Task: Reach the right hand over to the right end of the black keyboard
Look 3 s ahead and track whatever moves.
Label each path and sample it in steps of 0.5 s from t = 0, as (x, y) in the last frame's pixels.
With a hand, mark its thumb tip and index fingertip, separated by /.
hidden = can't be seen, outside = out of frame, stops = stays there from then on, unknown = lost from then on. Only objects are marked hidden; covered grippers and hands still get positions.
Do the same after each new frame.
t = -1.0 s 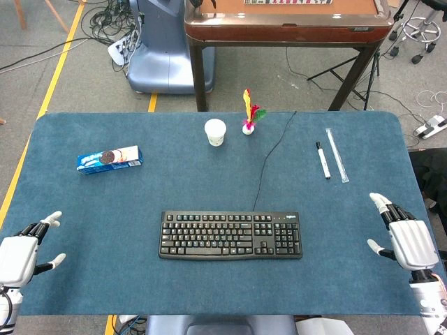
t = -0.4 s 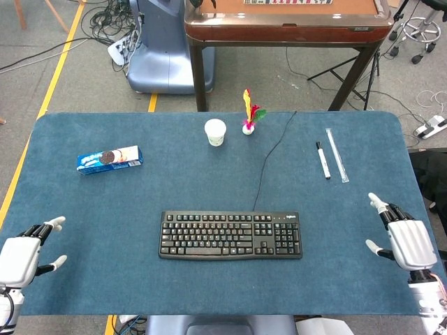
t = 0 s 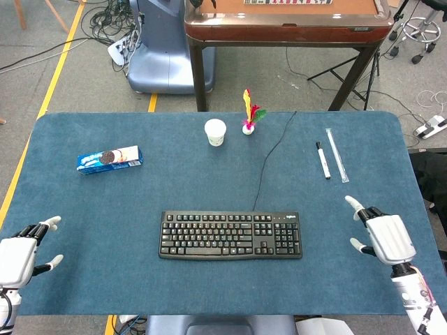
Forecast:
left robot hand: (61, 256)/(59, 218) (58, 255)/(55, 217) (52, 253)/(48, 222) (46, 252)/(42, 222) stops
right robot hand: (351, 239)/(346, 198) (315, 224)/(300, 202) (286, 225)/(272, 207) (281, 228)/(269, 213) (279, 230)/(267, 216) (278, 230)/(267, 216) (283, 228)/(268, 211)

